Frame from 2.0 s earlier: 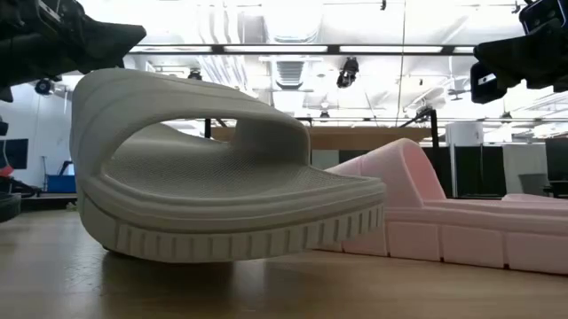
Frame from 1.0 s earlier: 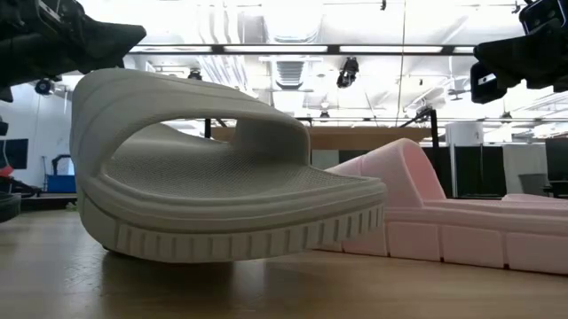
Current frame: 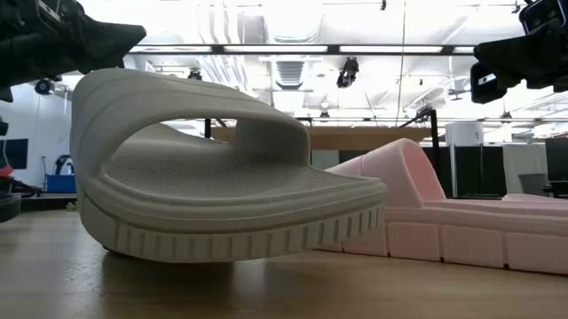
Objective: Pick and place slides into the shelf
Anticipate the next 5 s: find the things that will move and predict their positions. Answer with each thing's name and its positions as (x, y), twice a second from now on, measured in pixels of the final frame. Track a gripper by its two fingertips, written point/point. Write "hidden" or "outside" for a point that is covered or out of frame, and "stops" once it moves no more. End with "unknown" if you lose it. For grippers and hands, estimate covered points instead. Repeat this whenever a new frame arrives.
pink slide sandal: (506, 211) (506, 211) (506, 211) (506, 211) (506, 211) (506, 211) (506, 211) (506, 211) (506, 211) (491, 165) (472, 108)
robot's left gripper: (149, 43)/(149, 43) (149, 43)/(149, 43) (149, 42)/(149, 42) (148, 35)/(148, 35) (142, 11)/(142, 11) (145, 24)/(145, 24) (150, 37)/(150, 37) (153, 45)/(153, 45) (156, 53)/(156, 53) stops
robot's right gripper: (476, 53)/(476, 53) (475, 27)/(475, 27) (440, 63)/(440, 63) (425, 36)/(425, 36) (348, 11)/(348, 11) (343, 61)/(346, 67) (438, 44)/(457, 65) outside outside outside (548, 189)/(547, 188)

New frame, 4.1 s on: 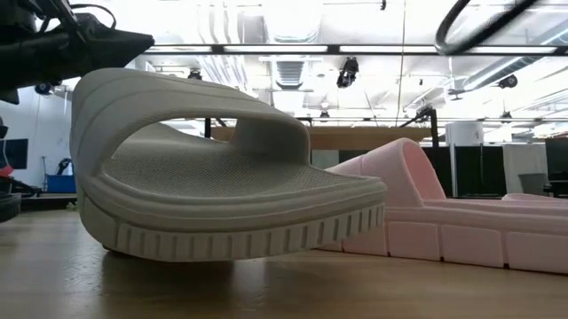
pink slide sandal: (506, 211) (487, 154) (468, 97) (445, 57) (404, 85) (408, 81) (438, 93) (430, 178) (426, 197) stops
robot's left gripper: (156, 53)/(156, 53) (156, 54)/(156, 54) (156, 53)/(156, 53) (157, 52)/(157, 52) (157, 52)/(157, 52) (157, 52)/(157, 52) (157, 52)/(157, 52) (158, 54)/(158, 54) (158, 54)/(158, 54) (158, 53)/(158, 53) (156, 22)/(156, 22)
robot's right gripper: outside outside (512, 176)/(511, 175) (404, 66)/(404, 66) (393, 88)/(393, 88) (380, 86)/(380, 85) (428, 138)/(428, 137) (416, 177)/(416, 176) (404, 174)/(410, 161) (374, 137)/(383, 136) (356, 105)/(369, 106)

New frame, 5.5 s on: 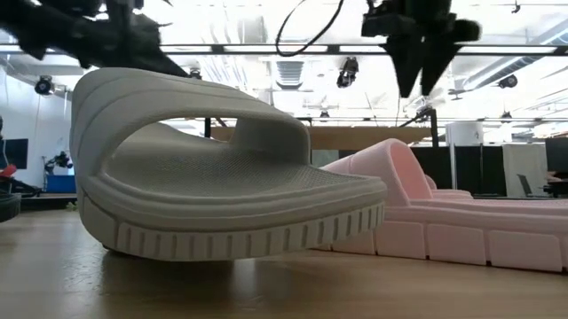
beige slide sandal: hidden hidden hidden hidden hidden hidden (251, 34) (273, 70) (287, 93) (289, 98) (276, 115)
robot's left gripper: (192, 80)/(192, 80) (241, 114)/(241, 114) (285, 148)/(291, 139) (287, 173)/(303, 157) (299, 187)/(310, 178) (304, 154)/(305, 153) (280, 6)/(280, 6) (291, 34)/(291, 34) (306, 97)/(313, 89) (302, 82)/(316, 69) (287, 97)/(301, 86)
robot's right gripper: (407, 98)/(425, 95) (437, 54)/(468, 58) (457, 27)/(481, 38) (481, 49)/(502, 59) (485, 57)/(507, 66) (485, 57)/(506, 66) (481, 54)/(499, 63) (472, 53)/(492, 62) stops

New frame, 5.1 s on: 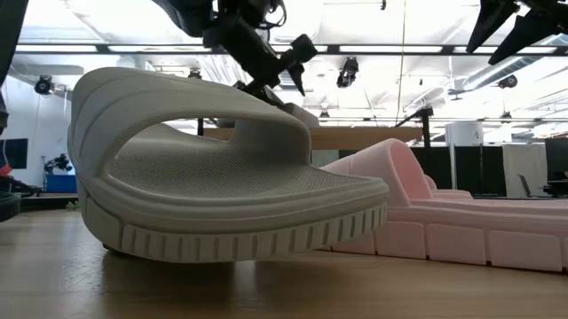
robot's left gripper: (284, 100)/(298, 89) (301, 70)/(314, 54) (243, 52)/(244, 51) (235, 89)/(236, 88) (227, 107)/(228, 107) (241, 126)/(241, 125) (254, 116)/(254, 115) (250, 77)/(251, 76) (238, 59)/(238, 58) (196, 49)/(196, 48) (181, 33)/(184, 20)
robot's right gripper: (469, 53)/(489, 62) (480, 58)/(500, 67) (419, 54)/(424, 58) (344, 103)/(345, 104) (303, 121)/(303, 122) (307, 128)/(308, 128) (311, 132)/(312, 132) (310, 109)/(311, 109) (322, 91)/(323, 92) (345, 72)/(346, 72) (396, 38)/(399, 43)

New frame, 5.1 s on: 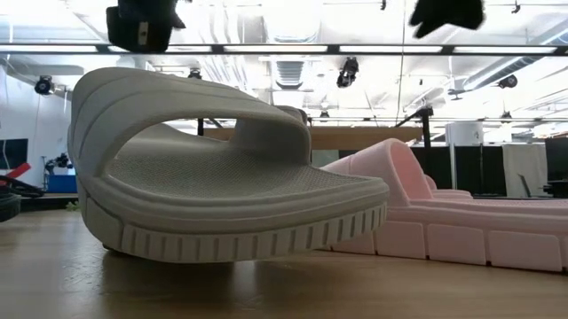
beige slide sandal: (216, 173) (216, 173) (219, 171) (222, 175) (277, 95) (321, 31) (322, 33) (325, 38) (328, 32) (329, 31) (345, 39)
robot's left gripper: (183, 25)/(187, 2) (222, 46)/(229, 0) (195, 134)/(205, 95) (188, 84)/(188, 80) (276, 7)/(276, 7) outside outside outside outside outside (318, 2)/outside
robot's right gripper: (413, 29)/(417, 39) (474, 33)/(481, 55) (471, 29)/(480, 51) (470, 26)/(479, 49) (448, 5)/(461, 29) outside/(442, 18) outside/(433, 20) outside/(432, 16) outside/(410, 14) (380, 1)/(391, 23) (392, 20)/(393, 23)

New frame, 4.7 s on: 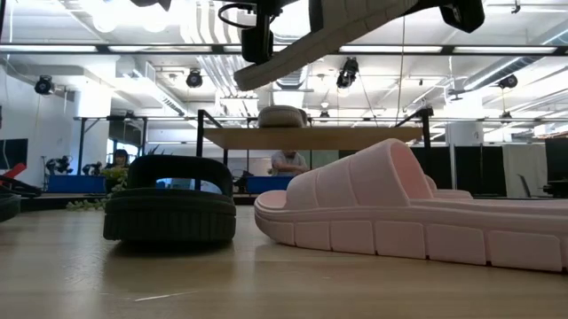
beige slide sandal: (330, 31) (354, 44) (379, 57) (399, 81) (413, 121) (428, 162) (430, 170) (430, 170) (432, 168) (439, 164) (427, 80)
robot's left gripper: outside (294, 47)/(301, 29) (267, 76)/(278, 60) (268, 78)/(280, 62) (270, 86)/(282, 70) (266, 93)/(279, 77) (264, 97)/(276, 83) (224, 131)/(231, 126) (220, 131)/(223, 128) stops
robot's right gripper: (382, 10)/(387, 19) (401, 24)/(402, 27) (416, 34)/(417, 36) (431, 63)/(431, 65) (418, 97)/(421, 103) (433, 47)/(438, 61) (453, 93)/(449, 88) (436, 137)/(439, 125) (422, 144)/(432, 131) (428, 155)/(432, 147) (422, 103)/(422, 103)

